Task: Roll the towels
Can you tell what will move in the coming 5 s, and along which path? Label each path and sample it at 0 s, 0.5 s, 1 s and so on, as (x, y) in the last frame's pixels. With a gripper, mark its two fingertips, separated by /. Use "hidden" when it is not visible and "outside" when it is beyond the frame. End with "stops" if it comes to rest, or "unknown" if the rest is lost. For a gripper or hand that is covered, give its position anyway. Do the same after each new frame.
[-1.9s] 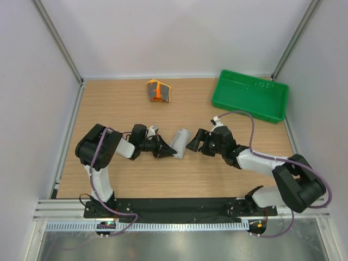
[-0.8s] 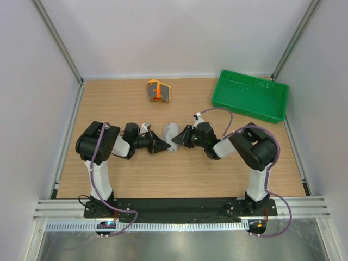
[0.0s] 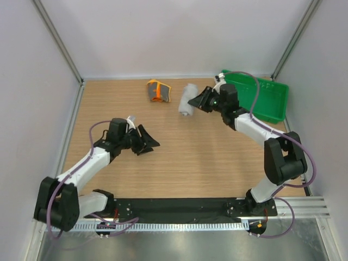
rolled grey towel: (188, 99) (226, 71) (222, 90) stops
orange and grey patterned towel: (159, 91) (159, 91) (159, 91) (159, 91) (159, 91) (159, 91) (159, 91) (159, 91) (158, 92) (162, 95) (178, 122)
robot's left gripper: (154, 149)/(159, 144) (136, 151)/(143, 148) (131, 146)/(139, 143) (130, 146)/(139, 143) (130, 145)/(138, 143) (129, 145)/(137, 142) (128, 145)/(136, 142) stops
robot's right gripper: (190, 102)/(192, 103) (226, 73)/(228, 75) (221, 96)/(223, 98) (222, 93)/(228, 98) (227, 93)/(235, 99) (221, 77)/(230, 83) (171, 91)/(179, 94) (170, 92)/(177, 98) (165, 100)/(166, 100) (166, 93)/(166, 93) (191, 130)/(207, 134)

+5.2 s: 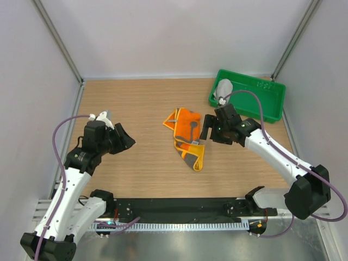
orange and grey patterned towel: (186, 136) (186, 136) (186, 136) (186, 136) (186, 135) (187, 135) (198, 148) (205, 156) stops
robot's left gripper: (126, 144)/(134, 141) (126, 144)/(135, 141) (126, 144)/(135, 141) (126, 144)/(135, 141) (126, 144)/(135, 141) (126, 144)/(135, 141) (129, 146)/(137, 142) (158, 131)/(166, 129) (177, 120)/(184, 119) (179, 121)/(185, 121) (182, 122)/(182, 122)
robot's right gripper: (201, 137)/(217, 141) (200, 153)/(209, 154) (195, 159)/(203, 159) (194, 156)/(200, 156) (196, 155)/(197, 155) (188, 129)/(189, 129) (221, 135)/(222, 135) (224, 150)/(225, 150) (225, 152)/(226, 152) stops

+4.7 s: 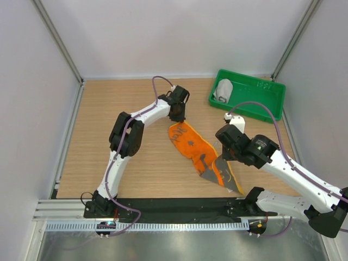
orange and grey patterned towel: (205, 156) (204, 155) (189, 138) (182, 149) (177, 165) (176, 160) (177, 156) (177, 155) (179, 155) stops
robot's left gripper: (180, 122)/(183, 122) (180, 120)/(180, 120) (153, 110)/(153, 110) (111, 131)/(111, 131) (133, 145)/(133, 145) (132, 127)/(135, 126) (120, 131)/(132, 125) (126, 149)/(136, 144) (126, 146)/(137, 141) (128, 145)/(137, 140) (123, 168)/(131, 161)
robot's right gripper: (225, 152)/(226, 152) (226, 152)/(227, 152) (229, 139)/(230, 139) (241, 142)/(242, 141) (223, 140)/(224, 140) (212, 122)/(224, 124) (222, 123)/(240, 127) (218, 161)/(222, 163) (227, 161)/(233, 165) (216, 144)/(225, 148) (210, 142)/(218, 144)

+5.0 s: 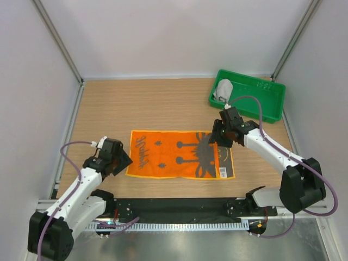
orange and grey patterned towel: (180, 154) (180, 154) (180, 154) (181, 154) (181, 154) (181, 154) (181, 154) (181, 154) (180, 149) (179, 142) (179, 141)
robot's left gripper: (123, 168)/(131, 161) (125, 173)/(131, 168) (129, 170)/(129, 170) (129, 164)/(129, 164) (128, 165)/(128, 165) (128, 165)/(129, 165) (128, 165)/(129, 165) (128, 161)/(128, 160) (128, 147)/(128, 147) (130, 135)/(130, 135) (131, 129)/(131, 129)
robot's right gripper: (210, 142)/(218, 144) (211, 145)/(220, 147) (220, 146)/(228, 149) (231, 168)/(239, 174) (231, 173)/(237, 177) (230, 173)/(236, 177) (232, 176)/(233, 176) (233, 172)/(233, 172) (232, 156)/(232, 156) (230, 138)/(231, 138) (229, 136)/(230, 136)

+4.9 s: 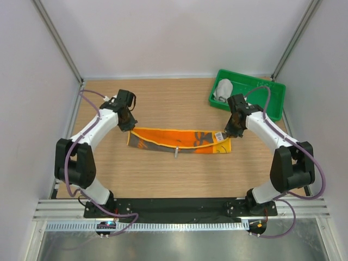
orange and grey patterned towel: (179, 141) (177, 138) (176, 138) (176, 138) (176, 137) (173, 135) (168, 134) stops
robot's left gripper: (131, 129)/(131, 129) (130, 125)/(130, 125) (123, 122)/(135, 115) (120, 135)/(132, 128) (133, 137)/(144, 131) (126, 140)/(136, 132) (123, 141)/(133, 133) (121, 141)/(131, 134) (122, 144)/(131, 137) stops
robot's right gripper: (230, 136)/(230, 136) (227, 133)/(231, 135) (228, 117)/(238, 123) (216, 137)/(219, 138) (213, 137)/(214, 137) (207, 132)/(209, 132) (186, 132)/(188, 133) (148, 144)/(148, 144) (148, 147)/(149, 147) (155, 148)/(156, 148) (170, 148)/(170, 149)

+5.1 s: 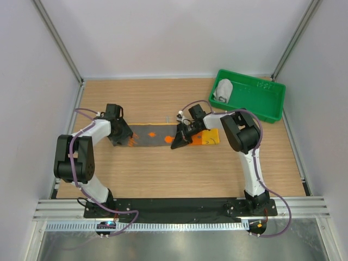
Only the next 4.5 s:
orange and grey patterned towel: (168, 135) (168, 135) (167, 135) (167, 135) (167, 135) (167, 135) (173, 136) (178, 137) (167, 135) (162, 135)
robot's left gripper: (121, 143)/(131, 137) (121, 143)/(130, 137) (121, 143)/(130, 136) (122, 125)/(133, 117) (113, 129)/(127, 124) (112, 131)/(126, 126) (113, 132)/(126, 126) (113, 132)/(126, 126) (110, 133)/(124, 127) (107, 134)/(121, 128)
robot's right gripper: (172, 148)/(172, 148) (183, 147)/(183, 148) (191, 131)/(194, 132) (215, 145)/(221, 148) (214, 144)/(220, 148) (214, 141)/(217, 143) (228, 144)/(228, 144) (221, 128)/(221, 128) (173, 121)/(174, 121) (155, 124)/(155, 124)

